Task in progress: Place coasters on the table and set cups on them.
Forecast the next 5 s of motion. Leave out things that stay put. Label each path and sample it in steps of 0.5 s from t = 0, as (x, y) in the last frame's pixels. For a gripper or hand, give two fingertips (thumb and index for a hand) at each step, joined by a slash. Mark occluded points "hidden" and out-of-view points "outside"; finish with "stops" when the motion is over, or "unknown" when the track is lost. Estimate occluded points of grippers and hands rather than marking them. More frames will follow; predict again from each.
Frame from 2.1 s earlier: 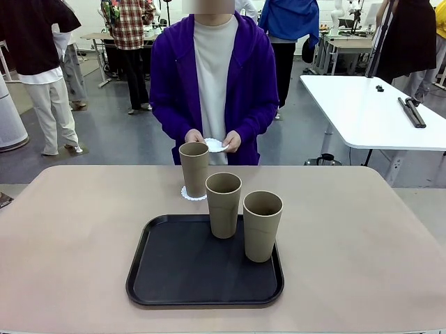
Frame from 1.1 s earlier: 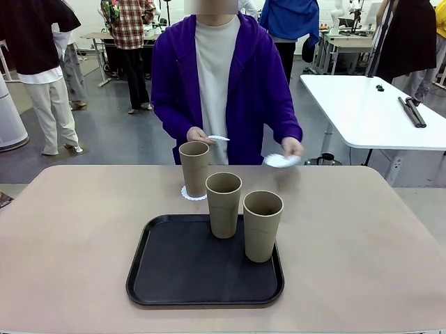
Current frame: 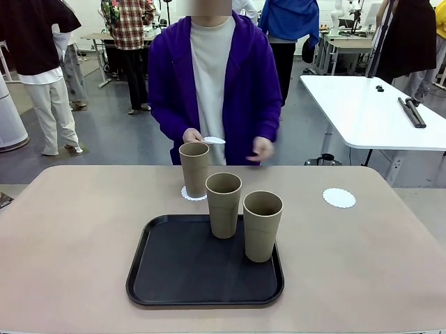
white scalloped coaster: (213, 141) (201, 143) (202, 143) (203, 144) (205, 144) (210, 143) stops
hand on the left: (203, 139)/(205, 143) (193, 141)/(190, 146) (194, 141)/(191, 146) (196, 142)/(192, 147) (197, 142)/(194, 147) (202, 141)/(199, 145) stops
hand on the right: (254, 151)/(247, 158) (209, 143)/(210, 148) (210, 144)/(210, 148) (210, 145)/(211, 149) (211, 146)/(211, 150) (218, 143)/(217, 148) stops
robot's right gripper: outside outside outside (434, 182)/(407, 171) (372, 191)/(350, 200) (364, 203)/(345, 214) (352, 183)/(342, 197) (330, 161)/(336, 179) (311, 209)/(322, 234) (301, 216)/(309, 240) (304, 215)/(311, 239)

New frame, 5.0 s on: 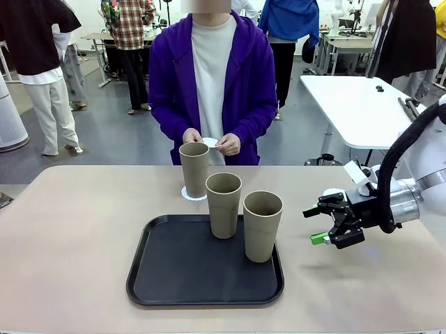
tall beige cup: (262, 225) (262, 225) (262, 225) (261, 225) (259, 226) (261, 228) (261, 228) (260, 227) (258, 227) (261, 220) (282, 182)
robot's right gripper: (304, 215)/(311, 239) (297, 213)/(303, 236) (276, 215)/(282, 236) (270, 214)/(276, 235) (266, 216)/(274, 237) (266, 222)/(276, 244) (260, 221)/(272, 243) (251, 224)/(263, 245) (247, 228)/(257, 245) (247, 232)/(250, 238) (276, 181)/(281, 195)

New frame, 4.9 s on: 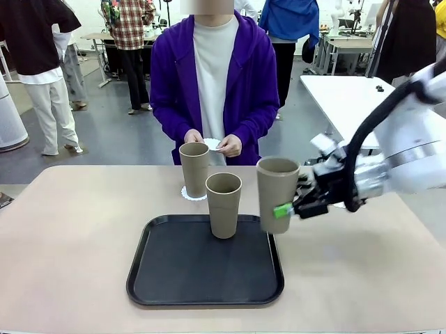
tall beige cup: (277, 194) (302, 134) (307, 124) (350, 116) (363, 111) (362, 112) (361, 113) (360, 120) (351, 146) (348, 163) (348, 168)
robot's right gripper: (268, 195)/(273, 210) (294, 131)/(298, 141) (295, 131)/(298, 141) (342, 122)/(340, 128) (362, 115)/(358, 118) (354, 118)/(349, 122) (355, 118)/(350, 122) (352, 125)/(348, 130) (343, 149)/(342, 159) (342, 164)/(340, 174) (342, 171)/(340, 180)

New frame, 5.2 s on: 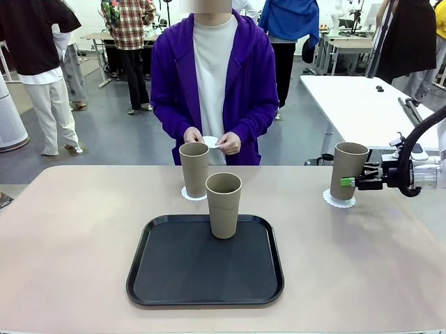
robot's right gripper: (341, 172)/(340, 181) (339, 176)/(338, 185) (339, 175)/(339, 185) (343, 178)/(342, 189) (351, 183)/(347, 193) (353, 185)/(349, 195) (364, 192)/(360, 200) (393, 187)/(384, 194) (432, 143)/(408, 148) (444, 111)/(412, 117) (444, 112)/(412, 117)

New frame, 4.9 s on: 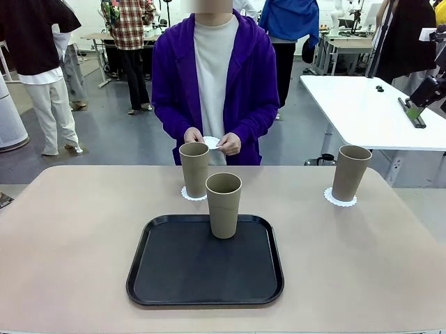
white scalloped coaster: (210, 143) (210, 142) (210, 142) (210, 142) (211, 142) (211, 142) (211, 142) (209, 142) (185, 143) (155, 145) (63, 199)
hand on the left: (204, 142)/(201, 145) (204, 141)/(201, 145) (204, 141)/(201, 145) (204, 141)/(201, 145) (204, 141)/(201, 145) (204, 141)/(201, 145) (204, 141)/(201, 145) (203, 141)/(199, 145) (177, 143)/(174, 147) (145, 145)/(142, 150) (61, 192)/(49, 187)
hand on the right: (217, 145)/(217, 148) (217, 145)/(217, 149) (217, 145)/(217, 149) (217, 145)/(217, 149) (217, 145)/(217, 149) (217, 145)/(217, 148) (217, 145)/(216, 148) (216, 145)/(215, 149) (209, 140)/(209, 147) (201, 134)/(202, 144) (201, 134)/(201, 144)
robot's right gripper: (444, 110)/(412, 116) (444, 112)/(412, 117) (444, 112)/(412, 117) (444, 113)/(412, 117) outside outside outside outside stops

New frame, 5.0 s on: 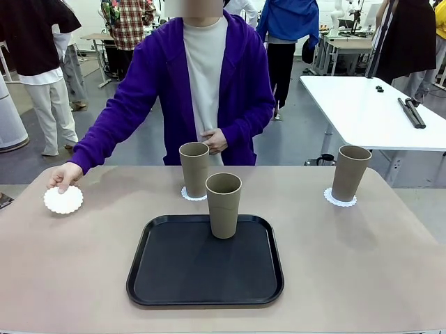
white scalloped coaster: (63, 199) (68, 211) stops
hand on the left: (61, 192)/(49, 187) (65, 207)/(52, 201) (138, 165)/(130, 168) (208, 146)/(206, 156) (207, 145)/(205, 155) (208, 145)/(207, 156) (213, 147)/(216, 158) (219, 150)/(228, 160) (222, 152)/(233, 163) stops
hand on the right: (201, 134)/(201, 144) (201, 134)/(201, 144) (200, 136)/(201, 145) (196, 142)/(197, 152) (194, 141)/(196, 152) (194, 141)/(197, 152) (197, 139)/(200, 151) (202, 139)/(202, 151) stops
robot's left gripper: outside outside outside outside outside outside (71, 165)/(57, 170) (93, 195)/(78, 185) (91, 195)/(77, 186) (94, 196)/(80, 186) (109, 194)/(97, 183)

